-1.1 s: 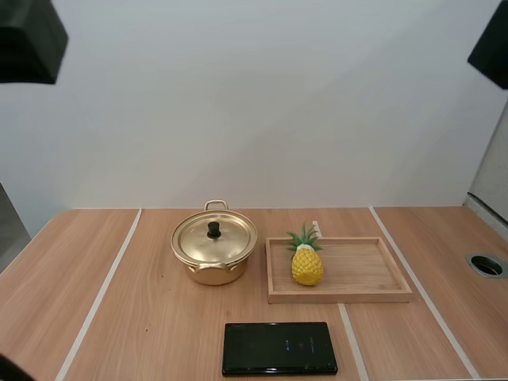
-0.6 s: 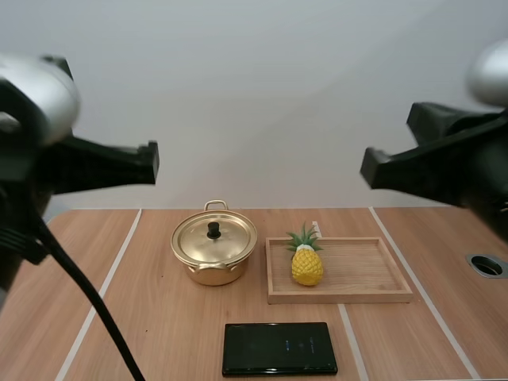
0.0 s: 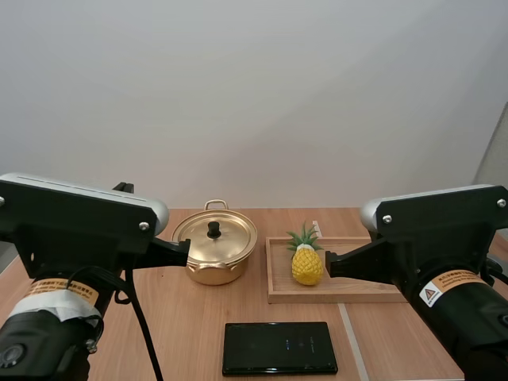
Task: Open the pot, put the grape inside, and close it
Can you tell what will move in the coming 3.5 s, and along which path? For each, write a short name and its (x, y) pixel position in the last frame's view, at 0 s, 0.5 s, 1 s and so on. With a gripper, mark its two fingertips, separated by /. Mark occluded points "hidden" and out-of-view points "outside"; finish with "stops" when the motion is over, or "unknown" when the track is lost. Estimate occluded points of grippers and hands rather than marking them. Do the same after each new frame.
robot's left gripper: (127, 190)/(127, 190) (145, 242)/(145, 242) (150, 262)/(150, 262) (151, 269)/(151, 269) stops
robot's right gripper: (373, 218)/(373, 218) (360, 249)/(360, 249) (355, 272)/(355, 272) (362, 271)/(362, 271) (360, 279)/(360, 279) stops

